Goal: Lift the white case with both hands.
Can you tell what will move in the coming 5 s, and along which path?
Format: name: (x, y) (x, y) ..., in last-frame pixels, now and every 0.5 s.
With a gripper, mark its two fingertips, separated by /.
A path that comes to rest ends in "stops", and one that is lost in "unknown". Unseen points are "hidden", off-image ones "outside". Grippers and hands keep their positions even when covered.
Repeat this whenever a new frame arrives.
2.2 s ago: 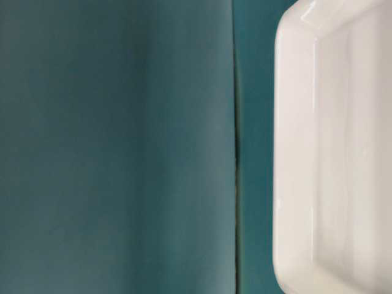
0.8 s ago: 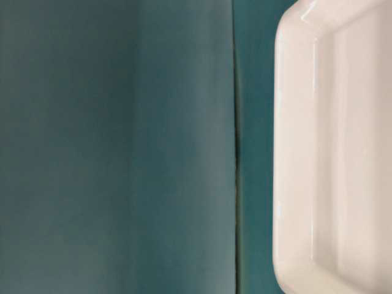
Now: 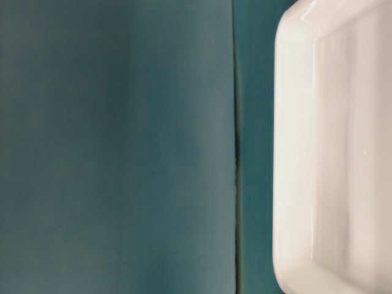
white case: (348, 152) (348, 152) (348, 152) (348, 152) (348, 152) (349, 152) (292, 152) (235, 153) (160, 151) (78, 149) (15, 136)
right gripper: outside outside (306, 2)/(193, 0) (310, 2)/(197, 0) (318, 2)/(204, 0) (326, 2)/(211, 0) (264, 2)/(151, 0) (202, 1)/(89, 0) outside outside outside

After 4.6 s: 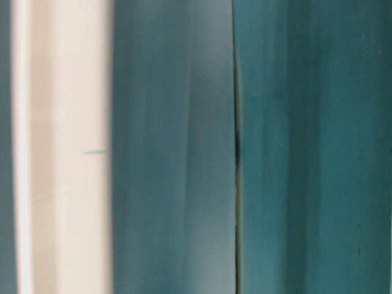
white case: (61, 148) (3, 134) (0, 133) (24, 135) (158, 140) (260, 143) (306, 143) (333, 144) (345, 142) (348, 143) (349, 146)
left gripper: outside outside outside outside outside outside outside (312, 293)/(198, 293) (319, 293)/(203, 291) (316, 291)/(200, 291) (304, 289)/(191, 293)
right gripper: outside outside outside outside outside outside outside (309, 0)/(194, 4) (319, 0)/(203, 5) (318, 1)/(203, 4) (307, 2)/(195, 2)

